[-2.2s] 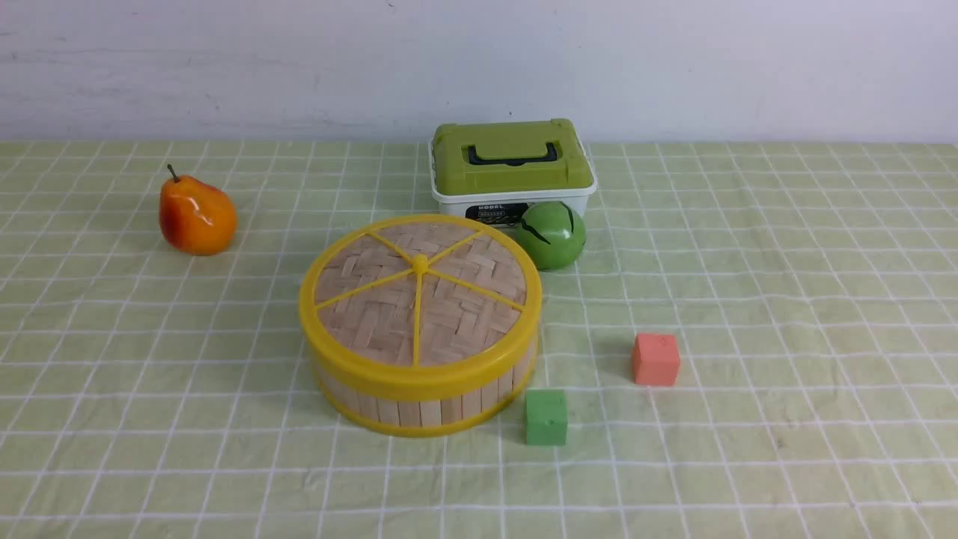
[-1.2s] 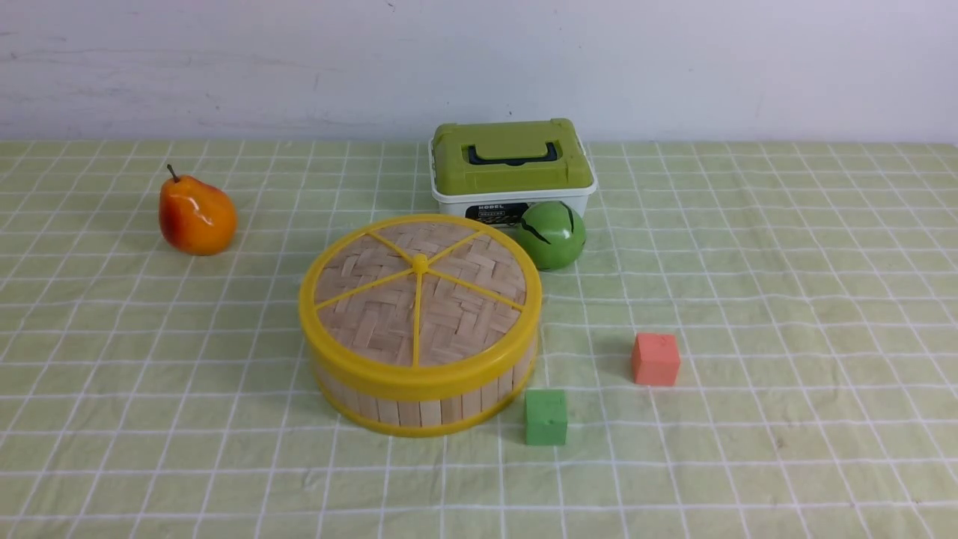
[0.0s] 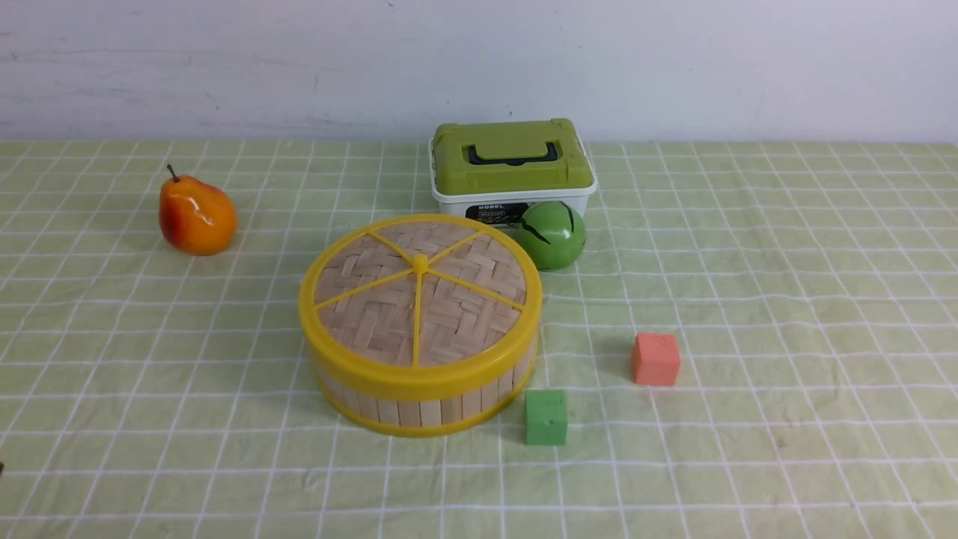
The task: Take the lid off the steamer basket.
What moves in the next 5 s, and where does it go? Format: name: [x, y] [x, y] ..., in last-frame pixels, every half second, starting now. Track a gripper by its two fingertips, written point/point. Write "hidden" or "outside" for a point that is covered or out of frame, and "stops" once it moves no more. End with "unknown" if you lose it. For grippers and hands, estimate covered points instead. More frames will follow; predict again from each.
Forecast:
yellow-rimmed woven steamer lid: [421, 301] [421, 301] [421, 301] [421, 301] [421, 301] [421, 301] [411, 274] [361, 138] [183, 266] [148, 342] [162, 352]
robot's left gripper: outside/[8, 481] outside outside [211, 187]/[211, 187] [424, 211]/[425, 211] [422, 247]/[462, 254] [424, 258]/[437, 261] [368, 100]/[383, 103] [89, 241]/[107, 240] [151, 304]/[166, 302] [130, 226]/[161, 217]

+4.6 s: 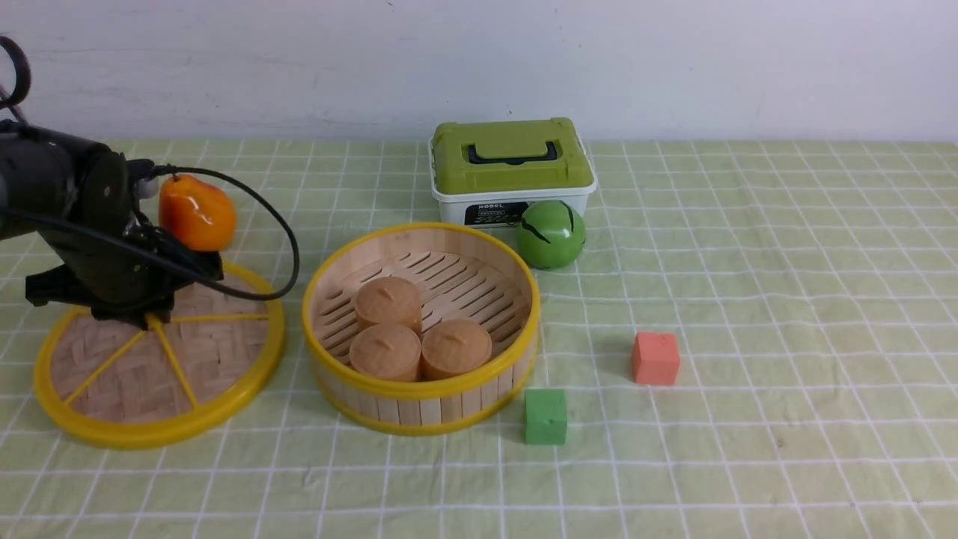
robot's left gripper: [155, 313]/[171, 310] [91, 144]/[112, 138] outside outside outside outside outside stops

